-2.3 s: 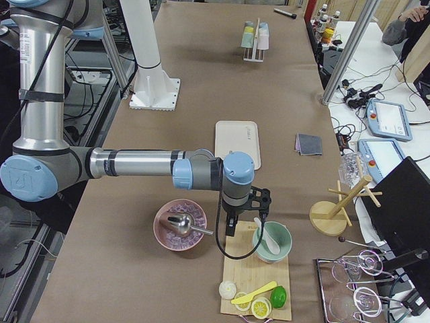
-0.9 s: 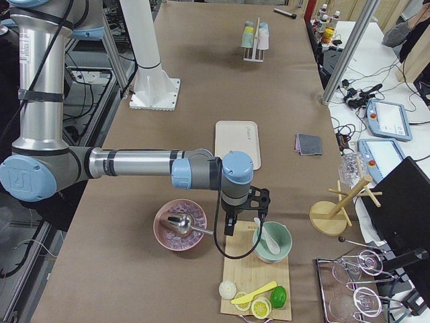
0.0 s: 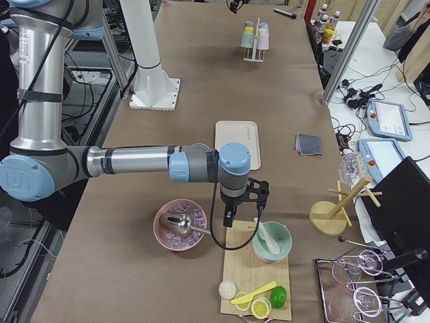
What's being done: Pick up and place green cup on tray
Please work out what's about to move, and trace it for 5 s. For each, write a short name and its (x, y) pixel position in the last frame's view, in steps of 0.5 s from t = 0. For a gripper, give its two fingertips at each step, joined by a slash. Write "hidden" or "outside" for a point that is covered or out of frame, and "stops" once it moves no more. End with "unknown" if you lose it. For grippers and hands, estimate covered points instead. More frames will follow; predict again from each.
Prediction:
cream rectangular tray: (237, 145) (237, 145) (237, 145) (237, 145) (237, 145) (238, 146) (240, 142) (247, 129) (254, 116) (250, 104) (243, 92)
robot's left gripper: (242, 4)/(234, 14) (235, 11)/(224, 19) (240, 19)/(227, 22) (251, 21)/(238, 22) (252, 19)/(239, 18) (250, 27)/(238, 24) (249, 35)/(238, 32) (246, 40)/(235, 35) stops
robot's right gripper: (235, 199)/(230, 222) (242, 163)/(238, 182) (235, 159)/(235, 177) (231, 164)/(232, 180) (236, 164)/(238, 179) (237, 169)/(238, 176) (238, 170)/(238, 170) (242, 162)/(242, 163) (253, 142)/(254, 143) (252, 120)/(252, 121) (243, 113)/(243, 113)

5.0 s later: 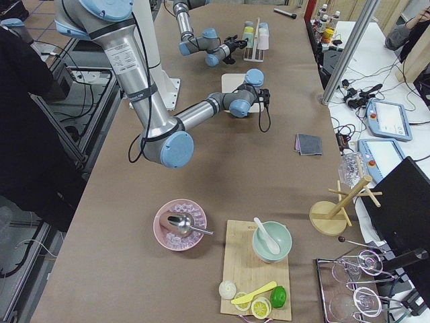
green cup: (247, 40) (247, 40) (247, 40) (247, 40) (247, 40) (247, 40) (247, 37) (246, 33) (244, 30) (236, 30) (230, 30)
robot's left gripper: (246, 40)/(236, 36) (250, 38)/(240, 34) (252, 36)/(243, 33) (253, 37)/(244, 34) (253, 37)/(244, 34) (253, 36)/(244, 34) (252, 36)/(245, 34) (252, 34)/(245, 32) (249, 25)/(241, 23) (238, 15)/(229, 17) (230, 23)/(224, 31)
robot's right gripper: (243, 113)/(243, 114) (243, 112)/(243, 113) (243, 113)/(243, 113) (244, 112)/(244, 113) (244, 113)/(244, 113) (243, 113)/(243, 114) (242, 114)/(242, 115) (243, 111)/(243, 117) (250, 103)/(250, 117) (264, 102)/(263, 118) (278, 127)/(277, 144)

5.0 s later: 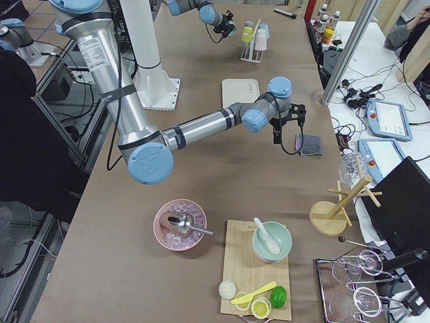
green cup: (230, 30) (236, 42) (243, 55) (246, 66) (249, 78) (249, 82) (248, 84) (246, 85) (245, 86) stops
robot's left gripper: (230, 21)/(224, 29) (232, 44)/(229, 53) (242, 60)/(240, 67) (247, 72)/(245, 79) (250, 83)/(249, 90) (249, 89)/(249, 95) (249, 89)/(249, 95) (247, 89)/(247, 96) (246, 90)/(246, 97) stops
robot's right gripper: (277, 125)/(276, 142) (264, 148)/(267, 166) (236, 188)/(240, 210) (225, 207)/(227, 230) (229, 210)/(230, 233) stops

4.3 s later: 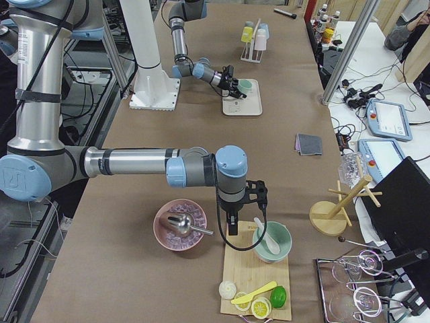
robot's left gripper: (245, 91)/(245, 98) (245, 91)/(245, 98) (244, 91)/(243, 99) (244, 85)/(243, 94) (245, 75)/(243, 84) (251, 68)/(246, 77) (246, 57)/(239, 66) (257, 36)/(250, 45) (262, 10)/(255, 18) outside outside
robot's right gripper: (231, 208)/(233, 232) (231, 208)/(233, 232) (231, 209)/(232, 233) (231, 209)/(233, 233) (231, 209)/(233, 233) (229, 210)/(230, 234) (230, 210)/(232, 234) (232, 208)/(234, 232) (235, 205)/(237, 228) (235, 201)/(237, 225) (237, 199)/(240, 222)

